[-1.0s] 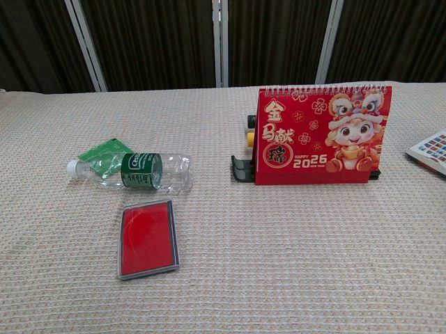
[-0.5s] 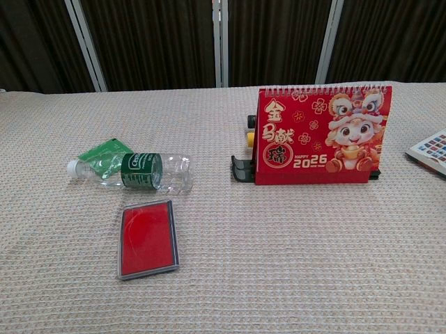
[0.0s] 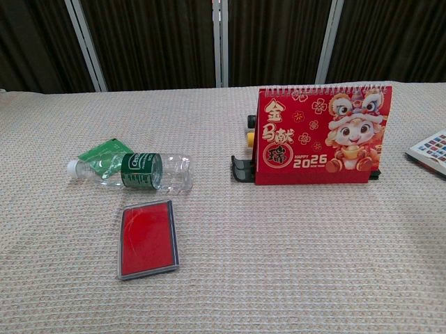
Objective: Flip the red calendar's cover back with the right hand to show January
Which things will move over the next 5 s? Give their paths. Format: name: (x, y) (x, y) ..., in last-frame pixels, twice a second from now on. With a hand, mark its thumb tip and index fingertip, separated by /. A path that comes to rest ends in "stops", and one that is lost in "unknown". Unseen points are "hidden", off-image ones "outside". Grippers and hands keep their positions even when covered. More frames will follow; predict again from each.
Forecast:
red desk calendar: (320, 135) (320, 135) (320, 135) (319, 135) (316, 133) (312, 133) stops
black robot hand: outside (374, 152)/(402, 162) (361, 169)/(378, 174) (363, 167)/(377, 171) (352, 159)/(365, 162) (326, 138)/(340, 144) (341, 71)/(356, 87) outside outside (364, 58)/(367, 69) outside

